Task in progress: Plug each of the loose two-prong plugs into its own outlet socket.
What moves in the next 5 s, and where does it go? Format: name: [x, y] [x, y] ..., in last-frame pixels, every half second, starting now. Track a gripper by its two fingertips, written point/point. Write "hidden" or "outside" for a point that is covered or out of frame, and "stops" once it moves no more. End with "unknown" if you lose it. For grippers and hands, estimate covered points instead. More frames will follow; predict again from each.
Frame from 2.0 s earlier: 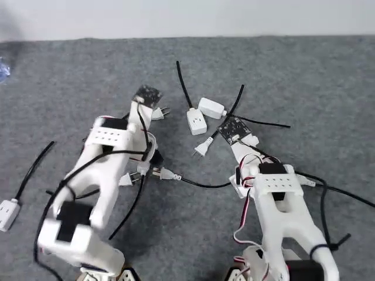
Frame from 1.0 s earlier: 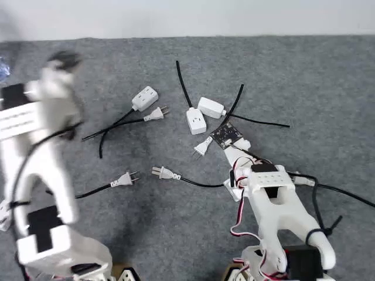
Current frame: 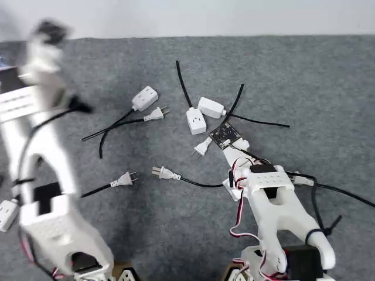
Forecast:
white outlet socket with black cord: [130, 111] [130, 111] [131, 110] [125, 106] [117, 106] [115, 107] [123, 110] [128, 111] [132, 110] stops
left gripper: [52, 107]/[93, 110] [110, 100]/[138, 108] [127, 100]/[150, 111] [128, 102]/[138, 109] [78, 90]/[86, 95] [90, 92]/[98, 97] [114, 101]/[121, 107] [123, 103]/[130, 110] [128, 103]/[136, 112] [128, 103]/[142, 119] [129, 102]/[144, 118]

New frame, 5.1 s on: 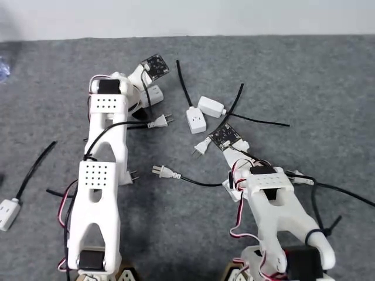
white outlet socket with black cord: [134, 108] [126, 106] [107, 108] [89, 112] [87, 112] [87, 112] [86, 111] [82, 111] [79, 110] [78, 109] [74, 109]
left gripper: [129, 102]/[144, 118] [122, 102]/[132, 113] [103, 104]/[110, 112] [45, 110]/[53, 117] [56, 101]/[74, 110] [85, 97]/[104, 105] [87, 102]/[99, 109] [77, 102]/[87, 108] [71, 103]/[89, 110] [78, 105]/[92, 113] [73, 109]/[81, 116]

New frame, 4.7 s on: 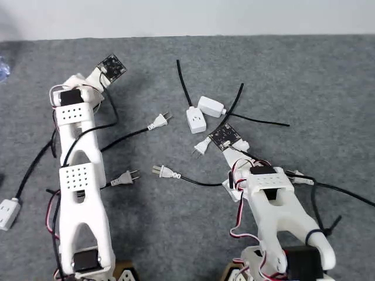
white outlet socket with black cord: [77, 109] [71, 109] [63, 110] [63, 110] [62, 110] stops
white outlet socket with black cord: [19, 194] [18, 194] [15, 195] [15, 195] [12, 195] [8, 195] stops
left gripper: [82, 107]/[90, 113] [67, 111]/[75, 118] [49, 121]/[63, 132] [53, 120]/[69, 134] [39, 125]/[50, 134] [7, 133]/[17, 142] [14, 127]/[29, 138] [33, 119]/[53, 132] [28, 123]/[47, 134] [22, 126]/[40, 137] [16, 127]/[32, 138]

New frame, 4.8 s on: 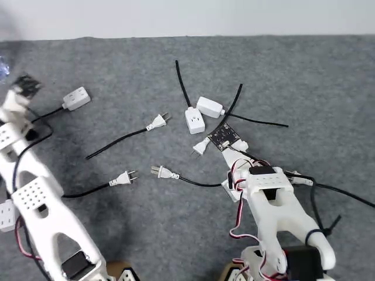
white outlet socket with black cord: [61, 109] [62, 106] [63, 103] [65, 102] [65, 101] [65, 101] [65, 101] [56, 106] [47, 110] [33, 117] hidden
white outlet socket with black cord: [8, 195] [8, 195] [7, 195] [7, 195] [7, 195] [7, 195] [7, 196] [7, 197] [7, 197] [7, 201] [11, 211]
left gripper: [19, 128]/[36, 138] [12, 127]/[26, 137] [5, 127]/[16, 135] [3, 121]/[14, 128] [4, 117]/[18, 124] [13, 119]/[24, 125] [22, 122]/[30, 128] [16, 123]/[23, 130] [9, 124]/[16, 131] [0, 129]/[4, 135] outside

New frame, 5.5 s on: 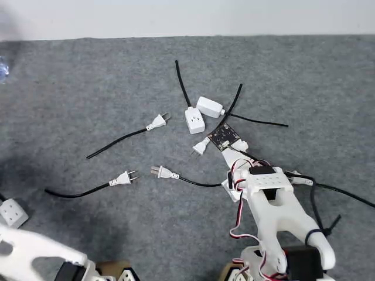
white outlet socket with black cord: [11, 211] hidden hidden hidden [9, 211] [9, 211] [9, 210] [11, 210] [16, 209] [19, 208] [19, 208]
white two-prong plug with black cord: [191, 180] [191, 180] [191, 180] [191, 180] [191, 180] [191, 180] [191, 180] [191, 180] [193, 180] [222, 163] [285, 154]
left gripper: outside outside [21, 161]/[59, 161] [53, 186]/[91, 181] [61, 196]/[94, 188] [55, 199]/[87, 189] [27, 221]/[57, 211] [4, 241]/[31, 232] [7, 245]/[36, 234] stops
right gripper: [246, 174]/[238, 181] [217, 172]/[212, 181] [203, 161]/[199, 171] [214, 142]/[209, 154] [223, 147]/[219, 166] [207, 146]/[205, 166] [190, 159]/[191, 179] [175, 172]/[179, 192] [174, 174]/[178, 188] [207, 158]/[207, 168] [272, 148]/[269, 162]

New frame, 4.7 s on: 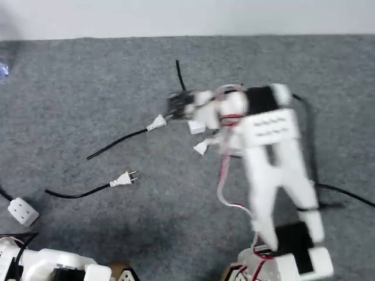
white two-prong plug with black cord: [246, 149] [319, 158] [298, 194] stops
white two-prong plug with black cord: [219, 127] [219, 127] [219, 127] [220, 126] [220, 125] [220, 124] [219, 123] [218, 154] [248, 145] [309, 152] [321, 155]
right gripper: [236, 143]/[234, 153] [304, 153]/[299, 169] [287, 152]/[284, 170] [237, 142]/[234, 160] [206, 136]/[204, 154] [206, 135]/[205, 154] [205, 135]/[205, 155] [206, 148]/[206, 158] [230, 142]/[229, 152] [289, 157]/[284, 177] [301, 162]/[293, 185]

